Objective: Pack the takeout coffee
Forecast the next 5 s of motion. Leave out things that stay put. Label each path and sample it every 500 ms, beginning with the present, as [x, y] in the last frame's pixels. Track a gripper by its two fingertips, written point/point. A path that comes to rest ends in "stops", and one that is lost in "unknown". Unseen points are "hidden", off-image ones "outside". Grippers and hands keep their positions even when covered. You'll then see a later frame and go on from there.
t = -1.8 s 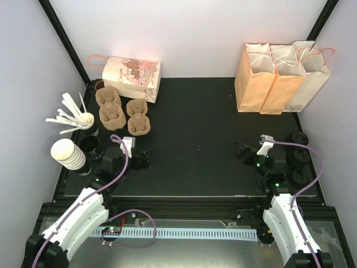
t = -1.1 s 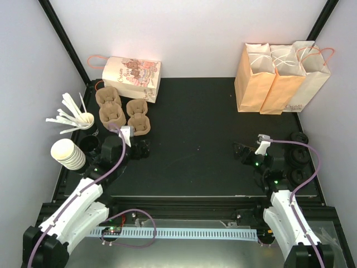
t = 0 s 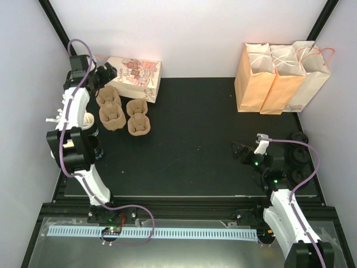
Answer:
printed paper bag with orange handles: [132, 79] [132, 79] [138, 78] [160, 72] [182, 80] [195, 142] [186, 140] [177, 139] [175, 138] [173, 138] [172, 137]
left gripper: [111, 64]/[117, 75] [107, 57]/[114, 69] [112, 63]/[115, 69] [151, 60]/[149, 72] [186, 70]/[179, 85] [199, 129]/[195, 137] [204, 136]/[198, 145] [208, 143]/[201, 153] [183, 138]/[175, 153] [154, 131]/[152, 144] [144, 125]/[144, 134]
right gripper: [232, 142]/[233, 157] [232, 142]/[233, 157] [232, 142]/[233, 158] [232, 143]/[233, 158] [231, 144]/[233, 158] [228, 142]/[230, 154] [221, 141]/[221, 153] [215, 141]/[212, 152] [223, 129]/[220, 143] [231, 120]/[228, 135] [234, 113]/[231, 129]

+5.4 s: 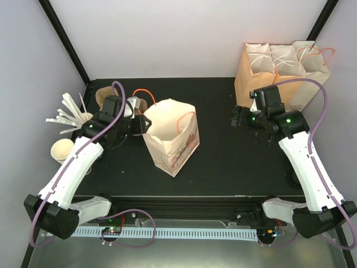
printed paper bag with orange handles: [171, 137] [178, 132] [184, 128] [184, 133] [192, 137] [210, 134] [211, 126] [213, 129] [210, 134] stops
left gripper: [151, 121]/[150, 126] [159, 117]/[156, 126] [165, 114]/[161, 126] [164, 117]/[160, 130] [173, 124]/[166, 138] [145, 121]/[141, 137] [150, 114]/[149, 125] [154, 111]/[152, 122] [154, 116]/[151, 126] stops
right gripper: [234, 108]/[231, 125] [219, 113]/[220, 128] [208, 115]/[212, 129] [203, 122]/[209, 136] [206, 124]/[212, 139] [229, 115]/[230, 131] [235, 115]/[235, 129] [233, 113]/[233, 125] [240, 114]/[239, 128] stops

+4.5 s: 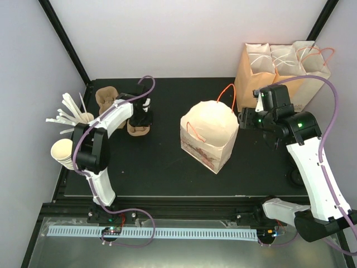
printed paper bag with orange handles: [209, 136] [210, 134] [211, 132] [210, 133] [212, 133] [213, 132] [213, 131] [213, 130] [213, 129] [213, 128] [217, 125]
brown pulp cup carrier: [138, 118] [137, 118] [137, 118] [138, 130] [142, 140] [144, 143] [145, 143] [146, 142] [146, 143] [145, 144] [149, 146]
brown pulp cup carrier: [138, 118] [137, 118] [137, 118] [138, 131] [142, 140] [144, 144] [145, 143] [146, 143] [146, 143] [145, 145] [149, 147]
left gripper: [152, 116]/[149, 126] [152, 117]/[148, 127] [152, 119]/[147, 128] [151, 132]/[146, 141] [153, 145]/[148, 153] [154, 149]/[150, 157] [155, 149]/[151, 157] [156, 148]/[152, 158] [156, 149]/[153, 158] [155, 152]/[152, 158] [157, 153]/[154, 159]
right gripper: [239, 113]/[239, 127] [239, 114]/[240, 128] [239, 114]/[240, 128] [214, 121]/[225, 137] [179, 150]/[191, 163] [167, 166]/[179, 178] [167, 169]/[179, 180] [165, 170]/[176, 181] [165, 171]/[176, 181] [167, 170]/[177, 180] [166, 165]/[173, 175]

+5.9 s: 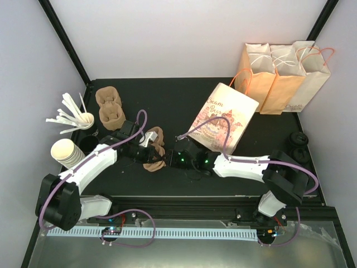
brown pulp cup carrier: [155, 149] [154, 149] [152, 149] [153, 149] [154, 146] [144, 132] [131, 122] [141, 133] [161, 151] [169, 166] [169, 166]
brown pulp cup carrier: [155, 150] [155, 150] [153, 150] [155, 151] [163, 153] [162, 154] [150, 144] hidden hidden [132, 136] [132, 136]
left gripper: [161, 156]/[160, 160] [162, 156]/[161, 160] [160, 158]/[159, 162] [160, 155]/[159, 158] [158, 151]/[156, 154] [149, 143]/[146, 147] [138, 137]/[135, 143] [147, 145]/[144, 150] [160, 149]/[157, 158] [154, 142]/[153, 159] [146, 141]/[143, 156]
right gripper: [165, 156]/[166, 164] [166, 155]/[167, 164] [167, 156]/[169, 165] [173, 158]/[172, 169] [171, 155]/[172, 164] [166, 155]/[168, 163] [151, 147]/[153, 156] [156, 136]/[159, 148] [178, 141]/[182, 154] [174, 154]/[182, 162] [165, 170]/[177, 177]

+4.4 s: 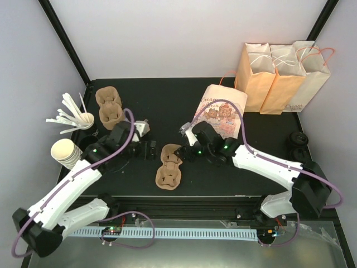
printed paper bag with orange handles: [218, 119] [218, 119] [218, 119] [218, 119] [218, 119] [218, 119] [218, 119] [212, 135] [214, 142] stops
brown pulp cup carrier: [169, 166] [169, 166] [169, 166] [171, 161] [200, 124] [233, 121] [236, 121] [243, 120] [264, 115] [232, 118] [220, 123]
left gripper: [156, 142]/[155, 159] [147, 141]/[144, 156] [145, 140]/[142, 155] [146, 140]/[143, 155] [158, 130]/[157, 146] [191, 125]/[190, 132] [196, 133]/[193, 139] [189, 159]/[187, 169] [185, 166]/[182, 178] [174, 148]/[166, 163] [184, 133]/[176, 147]
right gripper: [175, 152]/[183, 160] [166, 168]/[177, 175] [165, 173]/[177, 178] [170, 163]/[181, 170] [199, 125]/[207, 140] [234, 121]/[236, 135] [238, 120]/[239, 136] [245, 120]/[245, 136] [264, 114]/[262, 132] [231, 117]/[240, 134] [218, 125]/[230, 138]

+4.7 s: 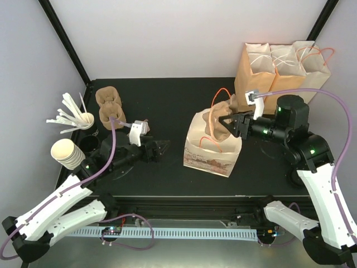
brown pulp cup carrier: [221, 119] [219, 126] [217, 130] [215, 134] [213, 138] [211, 142] [212, 149] [211, 154] stops
left gripper: [170, 141]/[160, 158] [191, 129]/[184, 141] [195, 127]/[190, 138] [191, 130]/[187, 141] [194, 134]/[191, 146] [197, 138]/[195, 150] [196, 129]/[191, 143] [200, 130]/[191, 143] [202, 133]/[192, 144] [199, 133]/[191, 143] [197, 132]/[190, 143]
right gripper: [219, 119]/[233, 135] [217, 127]/[228, 140] [217, 131]/[226, 141] [218, 133]/[225, 141] [216, 134]/[220, 144] [214, 136]/[216, 145] [211, 140]/[214, 152] [206, 145]/[211, 158] [204, 149]/[210, 161] [204, 150]/[210, 161] [201, 147]/[208, 157]

